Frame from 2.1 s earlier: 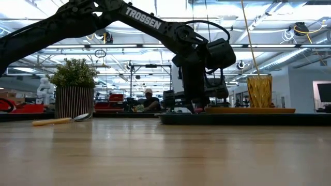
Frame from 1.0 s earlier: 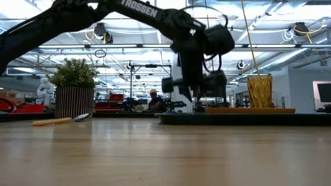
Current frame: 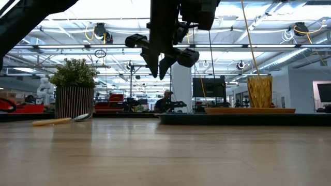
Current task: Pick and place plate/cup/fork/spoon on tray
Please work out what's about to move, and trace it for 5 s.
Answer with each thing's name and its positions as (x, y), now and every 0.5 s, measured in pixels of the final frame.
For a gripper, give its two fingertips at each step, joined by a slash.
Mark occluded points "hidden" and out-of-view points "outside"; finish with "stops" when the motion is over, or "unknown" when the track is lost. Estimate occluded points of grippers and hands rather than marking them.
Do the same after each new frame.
spoon with wooden handle: (62, 120) (62, 120) (62, 120) (62, 120) (62, 120) (64, 120) (72, 120) (79, 119) (113, 92) (151, 61) (174, 71)
robot's left gripper: (156, 78)/(161, 80) (137, 94)/(143, 98) (105, 73)/(111, 74) (73, 98)/(80, 98) (54, 109)/(69, 113) (61, 124)/(78, 127) (74, 125)/(81, 126) (82, 123)/(86, 123) (117, 97)/(121, 96) (157, 58)/(160, 57) (178, 69)/(181, 67)

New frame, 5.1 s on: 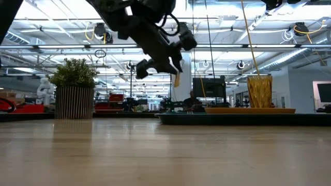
spoon with wooden handle: (178, 74) (188, 92) (183, 104) (180, 108) (176, 111) (172, 114) stops
robot's left gripper: (180, 73)/(183, 71) (193, 89)/(196, 88) (182, 102)/(185, 101) (182, 111)/(185, 110) (177, 114)/(181, 113) (175, 112)/(181, 111) (180, 101)/(186, 99) (175, 105)/(181, 104) (169, 109)/(175, 108) (170, 110)/(176, 109) (171, 111)/(176, 110)

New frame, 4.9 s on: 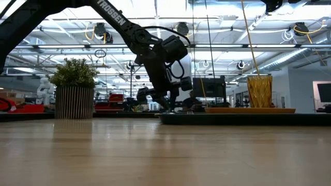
spoon with wooden handle: (172, 114) (179, 112) hidden hidden hidden hidden hidden hidden hidden (176, 113) (176, 113)
robot's left gripper: (170, 109)/(176, 108) (174, 116)/(179, 115) (176, 116)/(181, 115) (193, 93)/(199, 91) (194, 107)/(200, 105) (192, 119)/(198, 117) (190, 120)/(197, 119) (185, 117)/(192, 116) (181, 111)/(188, 110) (171, 112)/(178, 110) (173, 116)/(179, 114)

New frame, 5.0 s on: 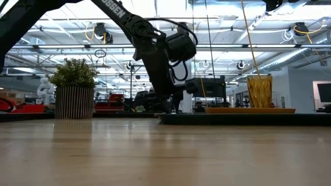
robot's left gripper: (172, 116)/(179, 115) (173, 119)/(179, 118) (177, 116)/(183, 115) (181, 78)/(186, 77) (185, 46)/(188, 45) (179, 44)/(181, 42) (153, 50)/(153, 50) (141, 62)/(141, 62) (142, 64)/(142, 63) (144, 60)/(144, 60) (145, 54)/(145, 53)
robot's right gripper: outside outside outside outside (258, 4)/(249, 13) (270, 10)/(260, 17) (266, 28)/(265, 28) (278, 32)/(278, 32) (301, 17)/(301, 17) (299, 20)/(299, 20) (268, 49)/(268, 49)

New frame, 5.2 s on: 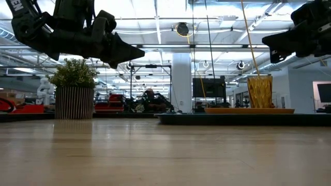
robot's left gripper: (145, 54)/(145, 54) (123, 62)/(123, 62) (110, 59)/(110, 59) (99, 45)/(99, 45) (88, 42)/(88, 42) (83, 57)/(83, 57) (81, 54)/(80, 54) (81, 54)/(81, 54) (76, 37)/(76, 36) (77, 50)/(76, 50) (76, 42)/(76, 41)

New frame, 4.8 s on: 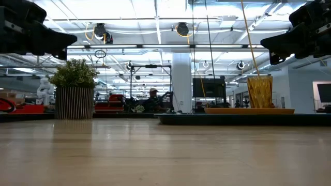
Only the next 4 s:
robot's left gripper: (76, 39)/(76, 39) (78, 45)/(77, 45) stops

